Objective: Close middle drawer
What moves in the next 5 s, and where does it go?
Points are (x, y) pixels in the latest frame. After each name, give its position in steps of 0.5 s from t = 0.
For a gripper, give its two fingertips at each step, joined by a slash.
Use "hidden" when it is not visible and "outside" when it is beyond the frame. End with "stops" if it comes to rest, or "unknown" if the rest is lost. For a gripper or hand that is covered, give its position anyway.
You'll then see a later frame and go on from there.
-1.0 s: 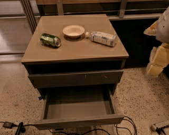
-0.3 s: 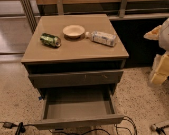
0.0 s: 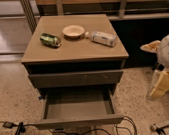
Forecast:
robot gripper: (140, 48)/(148, 99) (129, 75)/(131, 103) (121, 99)/(121, 103) (120, 101)/(120, 104) (118, 103)/(118, 106) (113, 105)/(114, 108) (111, 109)/(111, 111) (110, 111)/(110, 113) (109, 111)/(109, 113) (107, 117)/(107, 119) (106, 122)/(106, 124)

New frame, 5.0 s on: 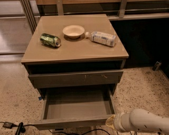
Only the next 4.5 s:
gray wooden drawer: (78, 107) (78, 107) (78, 107) (78, 107) (78, 107) (78, 102) (78, 97) (78, 93) (78, 92) (78, 91)
robot gripper: (106, 122)/(106, 124) (102, 125)/(102, 127) (101, 126)/(102, 128) (101, 124)/(101, 129) (102, 121)/(100, 134) (104, 115)/(101, 134) (100, 108)/(98, 125) (94, 105)/(93, 113) (93, 106)/(93, 108) (94, 103)/(94, 115)

